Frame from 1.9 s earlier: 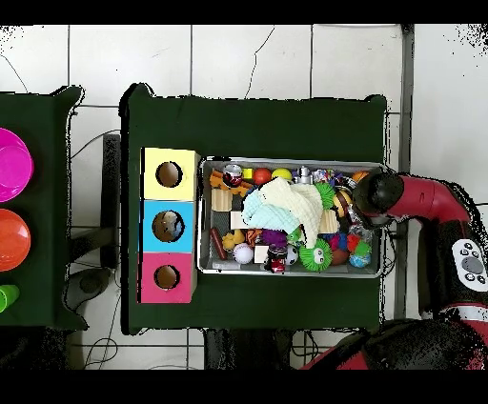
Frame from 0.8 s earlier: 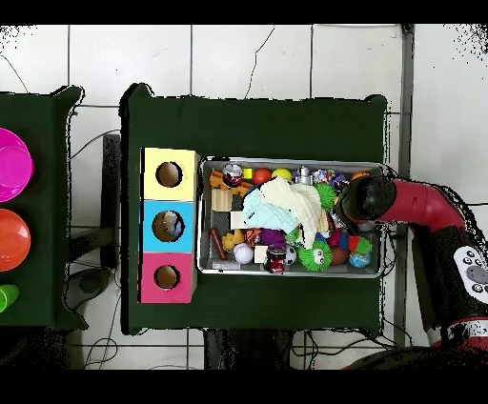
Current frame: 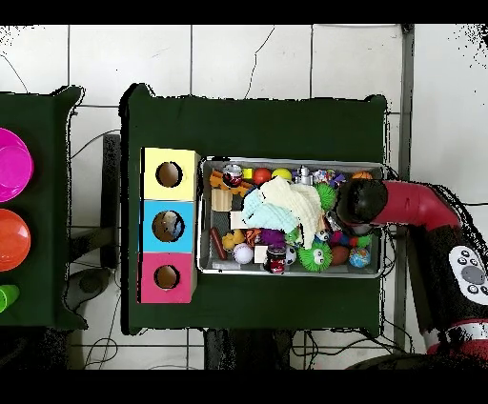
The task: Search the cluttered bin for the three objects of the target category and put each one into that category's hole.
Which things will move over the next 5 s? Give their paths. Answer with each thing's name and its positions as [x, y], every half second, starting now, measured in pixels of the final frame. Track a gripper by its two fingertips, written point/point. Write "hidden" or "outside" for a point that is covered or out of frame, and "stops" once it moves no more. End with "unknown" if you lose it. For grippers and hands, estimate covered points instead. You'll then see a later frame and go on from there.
gripper: [332, 226]/[344, 220] [336, 219]/[348, 212] [339, 219]/[350, 211] [340, 219]/[350, 210] [341, 215]/[351, 205] [341, 212]/[352, 202] [345, 217]/[355, 207] [346, 223]/[356, 213] [345, 223]/[354, 213] [352, 225]/[361, 214] [366, 229]/[375, 218]

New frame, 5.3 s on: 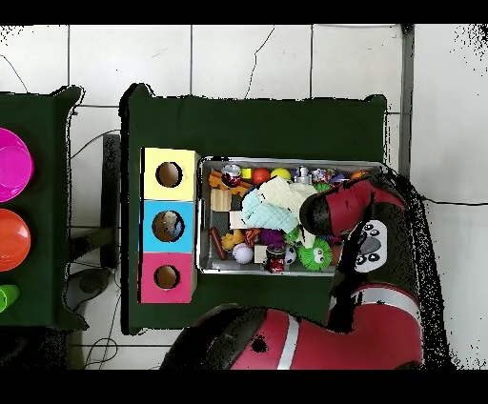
gripper: [371, 231]/[380, 220] [373, 235]/[384, 225] [364, 232]/[375, 223] [350, 230]/[361, 220] [345, 229]/[356, 220] [345, 231]/[355, 221] [348, 230]/[358, 220] [353, 229]/[363, 219] [357, 233]/[367, 224] [359, 233]/[369, 224] [364, 227]/[365, 226]

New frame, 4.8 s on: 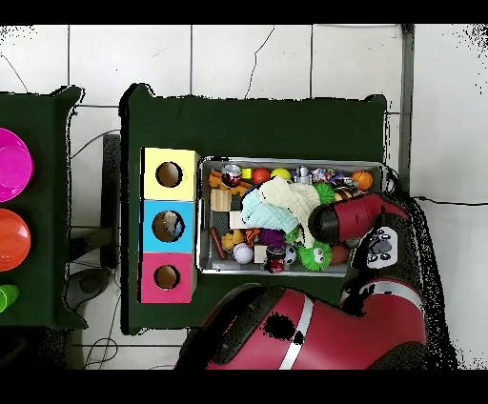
multicolored spiky caterpillar toy: hidden hidden hidden hidden hidden [343, 233] hidden hidden [307, 235] [302, 235] [300, 232]
cream cloth: [293, 206] [293, 206] [293, 206] [293, 206] [293, 206] [292, 206] [288, 206] [279, 207] [273, 209] stops
gripper: [360, 231]/[369, 223] [364, 227]/[366, 226] [364, 227]/[366, 226] [362, 229]/[363, 228] [360, 225]/[362, 224] [346, 215]/[348, 214] [314, 213]/[316, 211] [295, 227]/[297, 226] [280, 238]/[282, 237] [266, 234]/[268, 233] [265, 232]/[268, 231]

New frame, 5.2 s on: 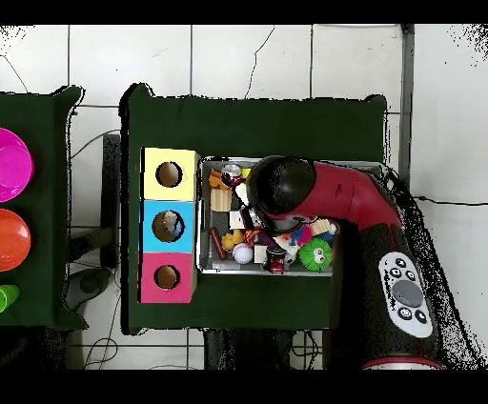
multicolored spiky caterpillar toy: [300, 230] hidden hidden [284, 162] [258, 168] [229, 202] hidden [222, 252] [217, 241] [215, 222] [214, 221]
gray toy figure: hidden [259, 151] [268, 140] [257, 152] [239, 165] [216, 222] [224, 264] [221, 249] [220, 214] [219, 201] [209, 206]
gripper: [265, 222]/[267, 221] [263, 163]/[265, 163] [270, 151]/[272, 150] [256, 163]/[259, 163] [238, 176]/[241, 176] [216, 226]/[218, 225] [219, 283]/[221, 282] [221, 268]/[222, 266] [228, 219]/[230, 218] [224, 208]/[226, 207] [214, 216]/[216, 215]

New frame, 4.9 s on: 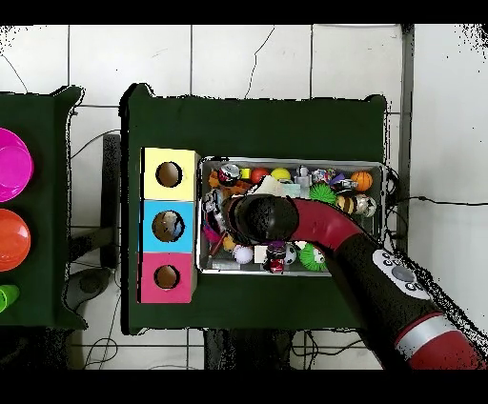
gray toy figure: [211, 205] [203, 210] [196, 214] [178, 222] [171, 231] [175, 230] hidden hidden [233, 203] stops
gripper: [217, 213]/[219, 212] [208, 220]/[210, 219] [195, 224]/[197, 223] [189, 235]/[189, 235] [177, 251]/[177, 251] [190, 252]/[190, 252] [225, 235]/[225, 235] [243, 208]/[243, 208] [243, 192]/[243, 192] [252, 186]/[252, 186] [255, 188]/[255, 188]

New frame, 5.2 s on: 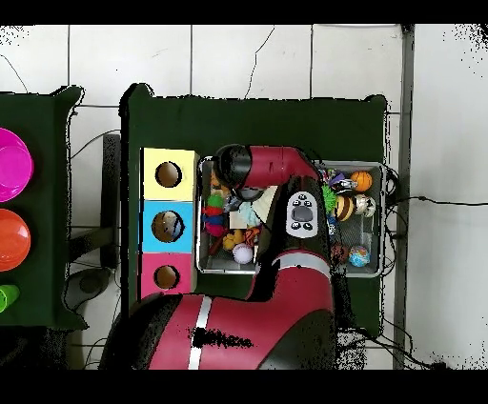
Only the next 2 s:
gripper: [255, 187]/[255, 187] [257, 186]/[257, 186] [273, 194]/[273, 194] [286, 187]/[286, 187] [292, 156]/[292, 156]

